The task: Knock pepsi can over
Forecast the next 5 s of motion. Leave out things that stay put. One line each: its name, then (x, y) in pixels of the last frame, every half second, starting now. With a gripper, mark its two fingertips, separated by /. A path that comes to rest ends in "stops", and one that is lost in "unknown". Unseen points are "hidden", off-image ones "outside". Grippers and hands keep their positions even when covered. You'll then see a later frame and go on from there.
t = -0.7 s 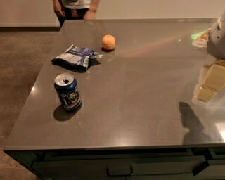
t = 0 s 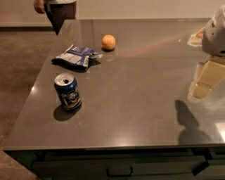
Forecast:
blue pepsi can: (68, 92) (68, 92) (68, 92) (68, 92) (68, 92) (68, 92) (68, 92) (68, 92) (68, 92) (69, 92) (72, 88)
robot gripper: (193, 99)/(190, 43) (167, 97)/(168, 43) (140, 94)/(147, 43) (115, 95)/(126, 46) (93, 103)/(107, 52) (75, 109)/(91, 57) (62, 111)/(80, 60) (54, 111)/(73, 62) (55, 109)/(72, 65) (56, 103)/(69, 75) (61, 95)/(70, 78)

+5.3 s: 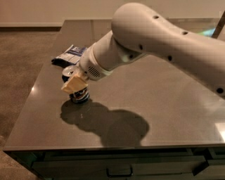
blue pepsi can: (76, 85) (95, 74) (113, 68) (125, 66) (134, 64) (139, 64) (143, 65) (145, 68) (147, 70) (143, 74) (133, 77)
robot gripper: (65, 90)/(74, 74) (85, 79)/(93, 64) (105, 72)/(111, 58) (118, 71)/(123, 57) (128, 70)/(131, 55) (133, 71)/(135, 56) (137, 73)/(139, 58) (140, 75)/(141, 60) (142, 79)/(142, 63) (142, 86)/(142, 62) (145, 96)/(142, 51)

